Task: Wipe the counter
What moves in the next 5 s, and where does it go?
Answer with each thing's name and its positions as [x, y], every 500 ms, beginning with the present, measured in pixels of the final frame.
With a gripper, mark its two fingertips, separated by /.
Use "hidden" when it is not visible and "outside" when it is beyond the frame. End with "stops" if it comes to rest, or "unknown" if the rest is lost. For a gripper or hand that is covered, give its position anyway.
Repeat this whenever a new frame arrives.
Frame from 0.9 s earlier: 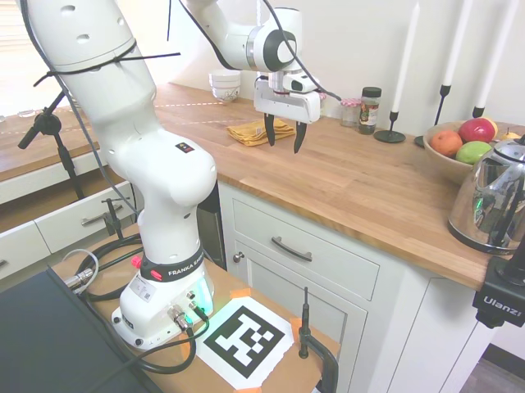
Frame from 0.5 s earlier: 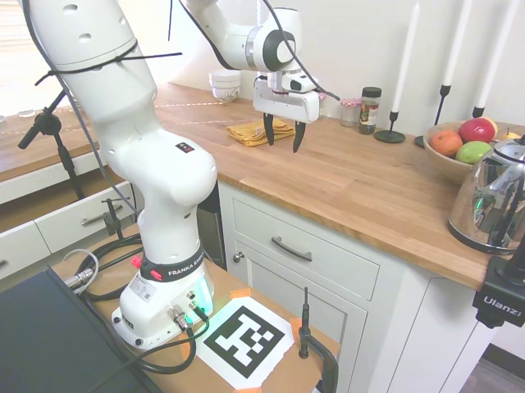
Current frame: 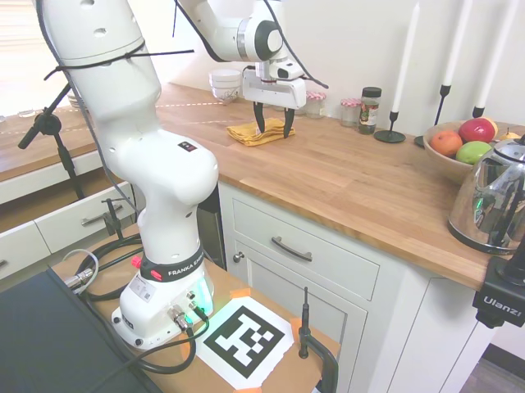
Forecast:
folded yellow cloth: [261, 132] [261, 132] [261, 132] [261, 132] [262, 132] [264, 132] [267, 133] [267, 133] [269, 133] [297, 143] [329, 155]
gripper: [285, 134]/[264, 129] [280, 124]/[259, 121] [274, 121]/[254, 119] [278, 132]/[258, 129] [279, 135]/[259, 133] [282, 136]/[263, 134] [280, 136]/[269, 135] [277, 136]/[275, 136] [277, 137]/[277, 137] [305, 144]/[305, 144] [344, 162]/[344, 162]

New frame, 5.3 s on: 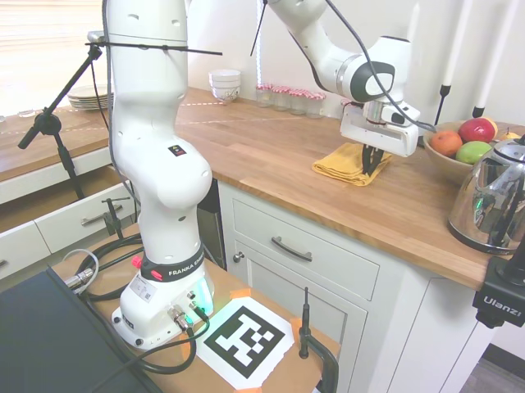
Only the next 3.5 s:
folded yellow cloth: [352, 164] [333, 157] [314, 150] [293, 143] [267, 137] [253, 133] [249, 132] [249, 132]
gripper: [367, 173]/[367, 173] [382, 180]/[382, 180] [346, 164]/[346, 164] [298, 150]/[298, 150] [266, 141]/[266, 141] [258, 138]/[258, 138] stops

